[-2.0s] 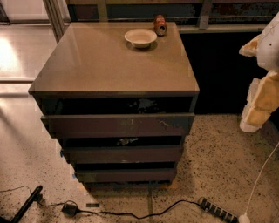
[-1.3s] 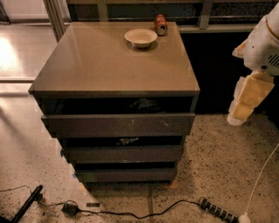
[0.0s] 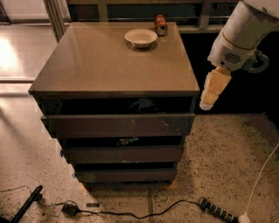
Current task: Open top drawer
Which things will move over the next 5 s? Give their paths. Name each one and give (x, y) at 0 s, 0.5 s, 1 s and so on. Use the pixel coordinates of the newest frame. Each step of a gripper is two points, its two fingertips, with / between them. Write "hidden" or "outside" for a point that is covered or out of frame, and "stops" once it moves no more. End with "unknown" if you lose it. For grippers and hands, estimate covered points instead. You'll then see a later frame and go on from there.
robot gripper: (208, 59)/(205, 108) (204, 71)/(203, 116) (200, 81)/(202, 125) (195, 90)/(203, 134) (192, 98)/(202, 143) (188, 106)/(202, 152) (186, 125)/(207, 173) (184, 122)/(203, 170) (181, 111)/(196, 155) (165, 111)/(179, 150) (158, 110)/(172, 146)

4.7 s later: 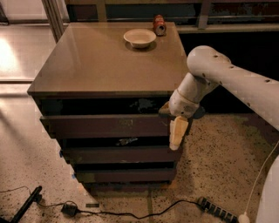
gray top drawer: (118, 119) (118, 119) (118, 119) (118, 119) (118, 119) (118, 119) (118, 119) (117, 121) (117, 124) (116, 130) (116, 133)
green chip bag: (142, 108) (142, 108) (142, 108) (142, 108) (142, 108) (142, 108) (142, 108) (142, 110) (142, 114) (142, 123) (142, 127)
robot gripper: (159, 111)/(174, 148) (157, 109)/(171, 145) (156, 106)/(168, 143) (154, 105)/(166, 141) (153, 106)/(166, 142) (152, 108)/(165, 144) (151, 111)/(165, 147) (150, 114)/(167, 151) (150, 118)/(171, 157) (157, 129)/(181, 173) (159, 133)/(185, 179)

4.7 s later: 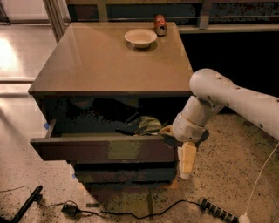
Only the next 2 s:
gray top drawer: (116, 132) (116, 133) (116, 135) (115, 140) (113, 147)
green chip bag: (142, 126) (142, 127) (142, 130) (142, 136) (141, 146)
small white bowl: (82, 97) (81, 98) (80, 100) (79, 104) (77, 111)
robot gripper: (159, 132)/(185, 178) (159, 133)/(185, 180) (159, 137)/(188, 184) (160, 145)/(193, 194) (160, 158)/(201, 213)

